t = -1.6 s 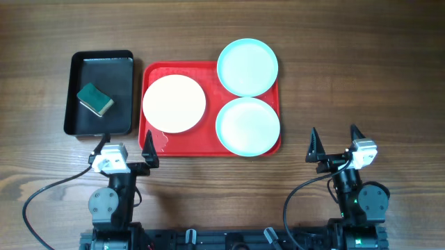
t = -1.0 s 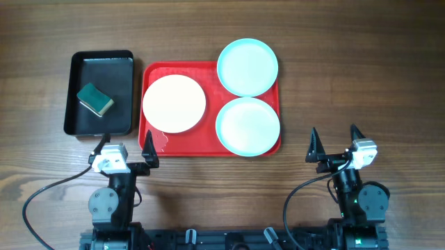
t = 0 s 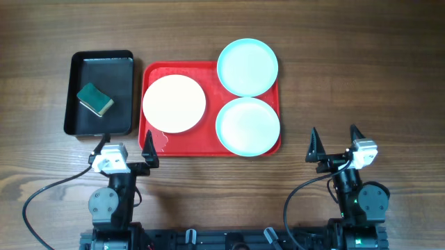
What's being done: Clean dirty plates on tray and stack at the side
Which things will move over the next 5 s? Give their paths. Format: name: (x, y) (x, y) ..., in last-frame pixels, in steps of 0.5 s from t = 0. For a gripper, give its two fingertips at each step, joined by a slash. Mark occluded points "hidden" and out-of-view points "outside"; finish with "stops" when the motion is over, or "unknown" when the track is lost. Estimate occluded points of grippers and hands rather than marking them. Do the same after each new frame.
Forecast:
robot's left gripper: (109, 133)/(146, 128) (109, 133)/(146, 128) (110, 131)/(145, 124) (95, 104)/(134, 92) (120, 105)/(154, 90) (91, 120)/(118, 92) (71, 120)/(94, 95) (72, 114)/(94, 89) (76, 110)/(96, 88) (85, 108)/(105, 88) (92, 106)/(104, 95)
robot's right gripper: (314, 128)/(351, 125) (315, 127)/(351, 126) (314, 127)/(350, 122) (315, 113)/(354, 104) (305, 72)/(340, 72) (251, 60)/(283, 56) (212, 73)/(231, 70) (203, 89)/(210, 88) (203, 97)/(206, 97) stops

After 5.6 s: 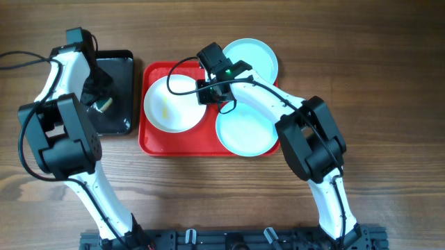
green and yellow sponge: (99, 101) (116, 87) (139, 91) (162, 109) (178, 113) (170, 119) (176, 106) (188, 109) (174, 117) (176, 113) (189, 116)
robot's left gripper: (97, 102)/(98, 101) (93, 74)/(93, 73) (152, 92)/(152, 92) (161, 102)/(161, 102) (191, 108)/(191, 108) (159, 119)/(159, 119) (173, 93)/(173, 93) (197, 112)/(197, 112) (165, 118)/(165, 118) (171, 91)/(172, 91) (195, 116)/(195, 116)

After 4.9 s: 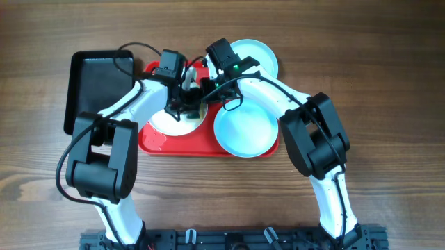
green and yellow sponge: (194, 110) (168, 122) (162, 115) (161, 98) (129, 79) (108, 86) stops
white plate: (177, 107) (172, 109) (172, 108) (172, 108) (174, 108) (181, 102) (181, 68) (186, 60) (193, 59) (199, 85) (243, 65)
robot's left gripper: (198, 109)/(198, 109) (162, 120)/(162, 120) (151, 113)/(151, 112) (170, 97)/(170, 97) (118, 73)/(118, 73) (104, 81)/(104, 81) stops
robot's right gripper: (205, 98)/(205, 98) (201, 100)/(201, 100) (201, 100)/(201, 100) (202, 99)/(202, 99) (203, 101)/(203, 101) (211, 87)/(211, 87) (205, 62)/(205, 62) (198, 52)/(198, 52) (201, 49)/(201, 49) (201, 86)/(202, 85) (279, 55)/(280, 55)

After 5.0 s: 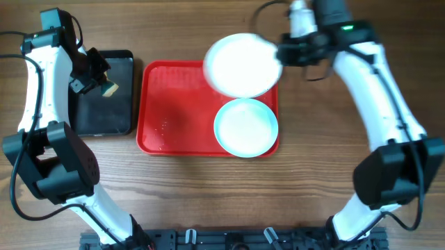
white plate: (243, 65) (323, 76) (325, 98) stops
light blue plate: (246, 128) (246, 128) (246, 128) (246, 128) (246, 128) (246, 128) (247, 128) (247, 128) (247, 128) (247, 127) (234, 127)
robot's right gripper: (279, 55)/(280, 55) (359, 85)/(359, 85) (352, 108)/(362, 115) (328, 84)/(337, 87) (280, 118)/(287, 119) (273, 128)/(280, 129) (270, 133)/(276, 133) (272, 126)/(277, 126) (276, 125)/(283, 126) (278, 126)/(278, 126) (267, 126)/(268, 126)

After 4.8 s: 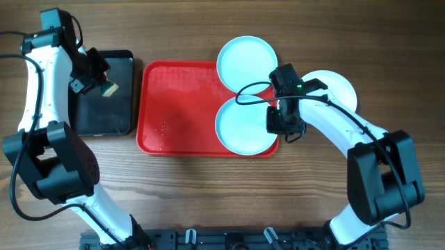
green and yellow sponge: (108, 87) (108, 87) (112, 87) (115, 87) (130, 90) (159, 103) (174, 120) (177, 124) (176, 123) (179, 123) (180, 116)
light blue plate: (247, 125) (214, 129) (205, 125) (197, 121) (190, 117) (186, 117) (184, 118) stops
robot's left gripper: (104, 83)/(104, 83) (104, 83)/(104, 83) (104, 83)/(104, 83) (104, 83)/(104, 83) (130, 82)/(130, 82) (161, 98)/(161, 98) (177, 115)/(177, 115) (180, 119)/(180, 118) (175, 116)/(175, 116) (176, 116)/(176, 116) (199, 117)/(199, 117)
robot's right gripper: (278, 130)/(279, 130) (246, 124)/(246, 124) (233, 122)/(234, 122) (216, 119)/(224, 121) (213, 119)/(221, 120) (210, 115)/(218, 116) (214, 116)/(216, 117) (214, 116)/(214, 116) stops

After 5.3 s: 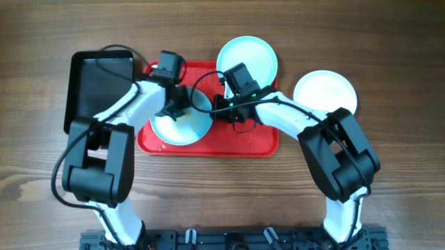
green and yellow sponge: (180, 112) (174, 126) (175, 122) (173, 122) (173, 130) (179, 133) (192, 129) (191, 115) (179, 129) (195, 124) (165, 124)
robot's left gripper: (177, 107)/(177, 107) (166, 130)/(166, 130) (180, 109)/(180, 109) (165, 121)/(165, 121) (197, 125)/(197, 125) (170, 131)/(170, 131) (203, 123)/(203, 123) (181, 109)/(181, 109) (176, 126)/(176, 126) (203, 111)/(203, 111) (158, 128)/(158, 128)

